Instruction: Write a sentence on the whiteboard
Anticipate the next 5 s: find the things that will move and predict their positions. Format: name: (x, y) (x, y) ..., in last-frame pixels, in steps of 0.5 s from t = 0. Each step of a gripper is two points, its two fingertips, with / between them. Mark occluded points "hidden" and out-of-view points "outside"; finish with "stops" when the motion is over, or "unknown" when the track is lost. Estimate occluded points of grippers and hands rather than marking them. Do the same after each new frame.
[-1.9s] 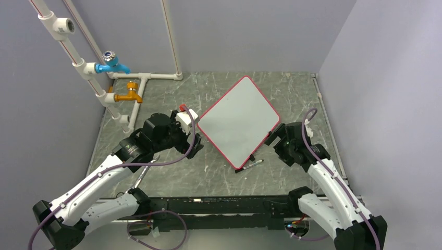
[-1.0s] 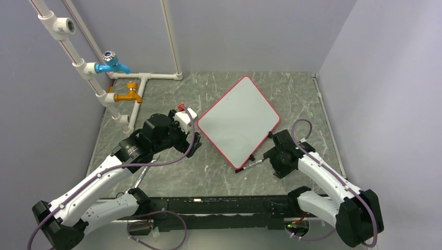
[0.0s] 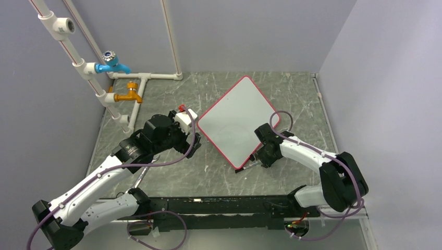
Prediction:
white marker pen: (251, 165) (252, 167) (258, 168) (263, 152) (257, 127) (254, 119) (254, 115) (253, 114) (247, 110) (238, 112) (235, 116)
black marker cap: (239, 170) (242, 174) (249, 177) (253, 162) (246, 138) (244, 130) (244, 128) (244, 127) (235, 121) (223, 122) (219, 123)
robot's left gripper: (185, 128)/(201, 143) (186, 129)/(201, 144) (188, 130)/(203, 146) (198, 130)/(212, 145) (224, 127)/(232, 137) (239, 130)/(244, 136) (242, 131)/(246, 136) (246, 131)/(246, 131) (239, 127)/(239, 128) (221, 126)/(221, 126) (220, 127)/(220, 128)
robot's right gripper: (258, 160)/(262, 164) (259, 161)/(261, 163) (264, 163)/(265, 163) (272, 144)/(272, 144) (265, 116)/(266, 117) (263, 108)/(263, 108) (262, 105)/(263, 105) (262, 103)/(262, 103) (250, 107)/(257, 109) (236, 112)/(241, 110) (230, 118)/(232, 115)

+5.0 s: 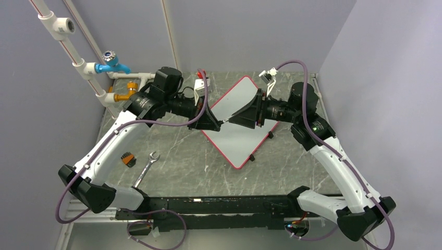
white marker pen: (235, 117) (234, 119) (235, 122) (235, 125) (235, 126) (235, 126) (236, 127) (238, 127) (242, 125) (249, 120) (260, 119)
black marker cap: (219, 123) (218, 124) (218, 127) (218, 129) (218, 130) (218, 131) (218, 130) (217, 130) (203, 129) (187, 140) hidden
robot's left gripper: (220, 127)/(220, 128) (218, 129)/(218, 130) (218, 131)/(218, 131) (219, 133)/(219, 133) (218, 134)/(218, 134) (218, 134)/(218, 135) (217, 134)/(217, 135) (218, 133)/(218, 133) (202, 132)/(202, 133) (188, 144)/(188, 144) (177, 156)/(177, 156)
robot's right gripper: (230, 119)/(232, 115) (228, 121)/(230, 119) (227, 124)/(228, 122) (228, 125)/(228, 124) (227, 127)/(228, 126) (227, 128)/(228, 127) (228, 128)/(228, 127) (231, 127)/(231, 126) (241, 124)/(242, 124) (246, 119)/(247, 119) (255, 117)/(256, 117)

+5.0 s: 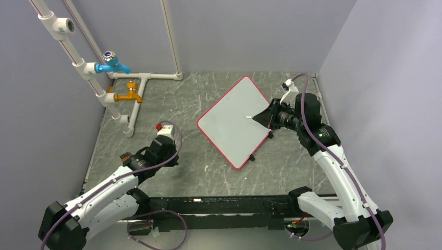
white marker pen: (261, 119) (263, 120) (267, 120) (279, 111) (292, 105) (305, 99) (309, 98) (307, 99) (304, 100) (302, 100) (300, 100)
robot's left gripper: (177, 156)/(177, 156) (173, 163)/(179, 162) (168, 164)/(183, 162) (174, 151)/(189, 152) (211, 149)/(221, 153) (254, 157)/(257, 160) (264, 162)/(266, 164) (262, 158)/(264, 160) (257, 154)/(259, 155) (244, 157)/(246, 158) (234, 153)/(243, 163)
robot's right gripper: (255, 117)/(256, 117) (258, 118)/(259, 118) (261, 119)/(262, 119) (274, 107)/(275, 107) (293, 95)/(294, 96) (308, 92)/(309, 93) (306, 93)/(307, 94) (304, 93)/(306, 94) (302, 95)/(303, 95) (300, 95)/(301, 96) (298, 96)/(299, 96)

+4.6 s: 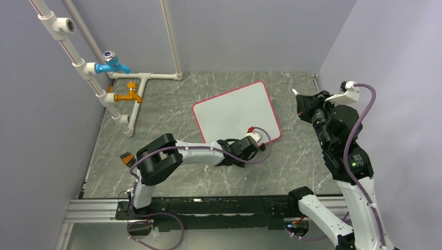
white marker pen: (302, 100) (300, 100) (298, 101) (294, 101) (291, 103) (288, 104) (287, 104) (287, 104) (284, 106) (264, 113) (236, 123)
robot's left gripper: (241, 158)/(243, 159) (234, 149)/(244, 160) (211, 116)/(221, 127) (198, 87)/(209, 99) (205, 79)/(212, 86) (209, 92)/(214, 95) (214, 99)/(217, 101) (215, 100)/(217, 101) (216, 102)/(217, 102) (220, 102)/(220, 102) (222, 102)/(222, 102)
robot's right gripper: (299, 95)/(300, 96) (298, 96)/(299, 97) (296, 96)/(298, 97) (291, 98)/(292, 98) (289, 98)/(290, 98) (285, 99)/(286, 100) (284, 99)/(285, 100) (284, 99)/(285, 100) (283, 99)/(285, 100) (262, 107)/(263, 107) (233, 121)/(234, 120)

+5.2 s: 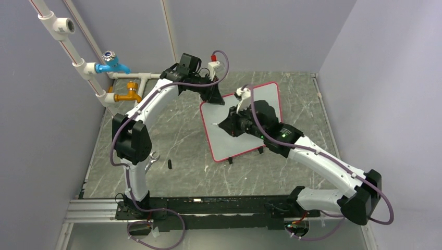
white marker pen: (226, 126) (222, 120) (220, 117) (220, 120) (222, 131) (222, 125) (222, 118) (222, 120) (220, 123) (219, 124) (225, 128)
robot's right gripper: (221, 124)/(222, 123) (217, 117)/(218, 116) (215, 114)/(216, 114) (215, 115)/(216, 114) (217, 128)/(219, 128) (217, 122)/(218, 121) (218, 115)/(219, 115) (218, 117)/(219, 116) (216, 119)/(217, 119) (215, 120)/(216, 120) (222, 125)/(223, 125)

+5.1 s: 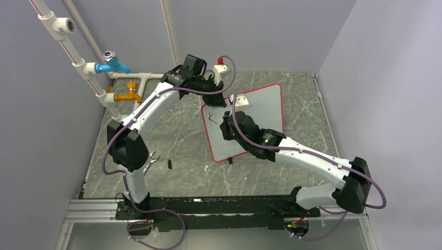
white marker pen: (226, 128) (226, 127) (226, 125) (224, 123) (225, 124) (227, 130) (225, 121) (223, 117) (224, 117) (230, 119) (230, 120)
robot's right gripper: (222, 125)/(224, 125) (224, 118)/(225, 118) (222, 121)/(223, 120) (221, 119)/(223, 118) (221, 121)/(223, 120) (223, 127)/(225, 126) (221, 117)/(222, 117) (219, 114)/(220, 114) (221, 114)/(222, 114) (226, 115)/(228, 114) (226, 116)/(228, 116)

